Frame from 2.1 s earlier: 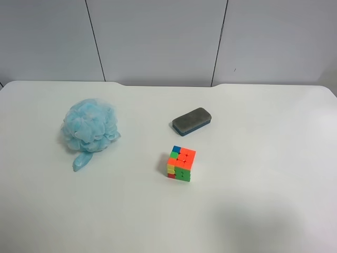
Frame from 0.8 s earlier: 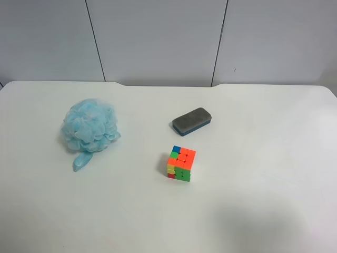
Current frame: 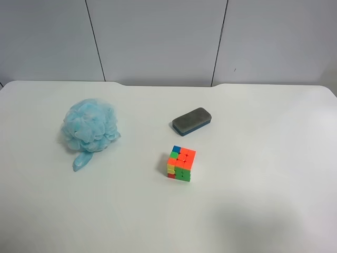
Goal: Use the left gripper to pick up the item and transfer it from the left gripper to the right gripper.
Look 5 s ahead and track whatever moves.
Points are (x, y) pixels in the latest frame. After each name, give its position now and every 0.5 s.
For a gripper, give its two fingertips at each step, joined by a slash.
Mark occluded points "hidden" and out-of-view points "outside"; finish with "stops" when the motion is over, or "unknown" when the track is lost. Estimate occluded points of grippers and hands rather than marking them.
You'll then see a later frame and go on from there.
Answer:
light blue bath pouf: (90, 126) (90, 126) (90, 126) (90, 127) (93, 128) (94, 128) (95, 119) (99, 99) (119, 83) (142, 81) (161, 85)
left gripper: outside outside (73, 112)/(25, 106) (95, 120)/(54, 116) (104, 131)/(68, 127) (99, 135)/(79, 130) (97, 127)/(83, 122) (97, 108)/(85, 103) (115, 97)/(105, 91) (134, 98)/(126, 89) (150, 103)/(143, 92)

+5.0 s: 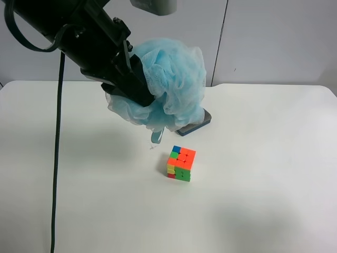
light blue bath pouf: (161, 85) (151, 98) (151, 101) (151, 103) (151, 104) (156, 99) (159, 95) (159, 97) (158, 98) (155, 101) (154, 102)
left gripper: (150, 103)/(143, 92) (136, 113)/(135, 99) (130, 114)/(131, 98) (128, 115)/(131, 98) (127, 115)/(131, 98) (132, 112)/(135, 94) (135, 109)/(138, 91) (135, 109)/(138, 91) (136, 109)/(138, 91) (136, 112)/(137, 88) (141, 120)/(137, 70)
right gripper: outside outside outside outside (298, 94)/(336, 142) (241, 41)/(255, 91) (197, 42)/(210, 96) (181, 57)/(192, 98) (164, 72)/(174, 100) (162, 86)/(167, 95) (163, 88)/(167, 96)

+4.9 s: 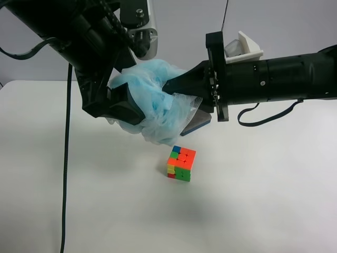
light blue bath pouf: (154, 101) (153, 103) (152, 104) (152, 105) (152, 105) (152, 105) (177, 100) (208, 93) (240, 91) (274, 106) (272, 125)
left gripper: (141, 120)/(138, 71) (137, 117)/(131, 64) (75, 96)/(60, 41) outside outside outside outside outside outside outside outside
right gripper: (163, 87)/(167, 95) (163, 90)/(167, 98) (163, 91)/(167, 98) (164, 92)/(167, 99) (164, 92)/(167, 99) (163, 92)/(167, 99) (184, 87)/(189, 93) (210, 82)/(216, 85) (237, 81)/(244, 83) (268, 95)/(274, 96) (265, 115)/(271, 115)

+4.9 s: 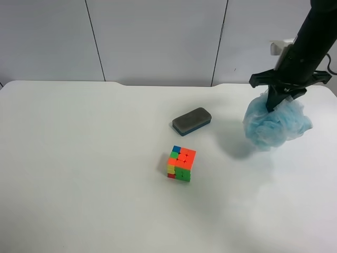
light blue bath pouf: (276, 121) (261, 137) (259, 141) (260, 143) stops
right gripper: (269, 111)/(275, 111) (252, 127)/(258, 127) (238, 136)/(264, 128) (246, 120)/(289, 109) outside outside outside outside outside outside outside

